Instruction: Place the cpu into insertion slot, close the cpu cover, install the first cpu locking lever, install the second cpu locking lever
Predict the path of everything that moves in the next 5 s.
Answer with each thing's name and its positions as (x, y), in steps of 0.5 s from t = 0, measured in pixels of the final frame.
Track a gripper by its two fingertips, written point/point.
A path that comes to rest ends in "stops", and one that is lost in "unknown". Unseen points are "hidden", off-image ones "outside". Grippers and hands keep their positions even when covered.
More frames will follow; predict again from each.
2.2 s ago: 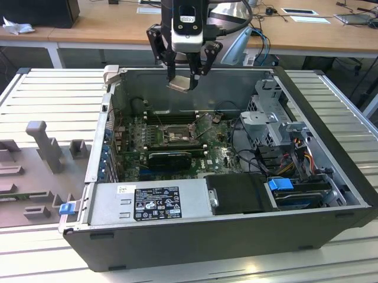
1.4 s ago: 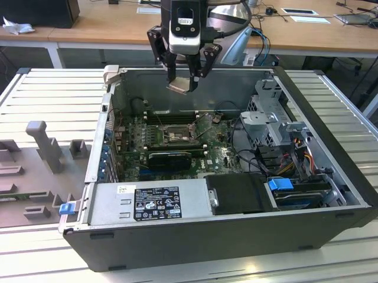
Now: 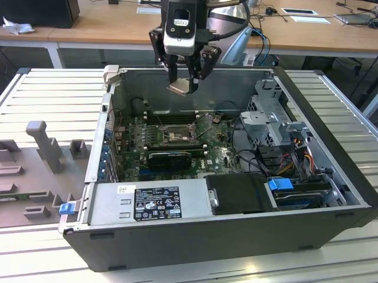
silver CPU chip: (182, 87) (182, 87) (182, 87) (182, 88) (183, 89) (183, 91) (183, 93) (183, 96) (183, 98) (183, 101) (184, 104)
gripper: (192, 92)/(174, 84) (192, 92)/(175, 84) (192, 93)/(176, 84) (192, 94)/(177, 85) (191, 96)/(178, 85) (191, 98)/(180, 86) (190, 100)/(182, 88) (189, 103)/(184, 91) (188, 106)/(184, 94) (187, 108)/(184, 96) (187, 110)/(184, 97)

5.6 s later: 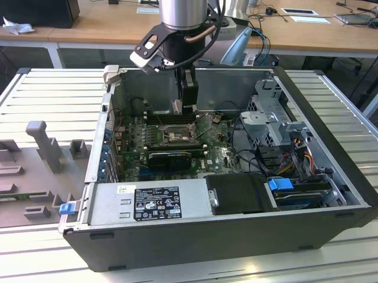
silver CPU chip: (184, 107) (183, 111) (182, 115) (182, 119) (181, 123) (181, 125) (180, 127) (179, 130) stops
gripper: (187, 115)/(184, 102) (186, 118)/(184, 105) (185, 121)/(183, 109) (184, 125)/(182, 113) (183, 130)/(182, 117) (182, 134)/(180, 121) (181, 134)/(180, 122) (180, 136)/(179, 124) (179, 138)/(179, 126) stops

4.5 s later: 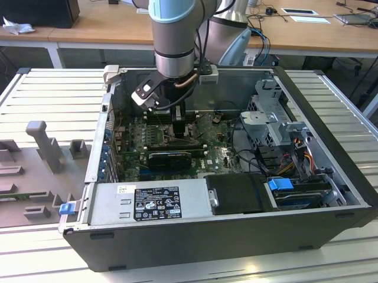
gripper: (179, 138)/(178, 126) (179, 140)/(178, 128) (179, 141)/(178, 129) (179, 141)/(179, 129) (179, 141)/(179, 129) (179, 141)/(179, 128) (179, 138)/(179, 127) (179, 135)/(179, 130) (179, 132)/(179, 132) stops

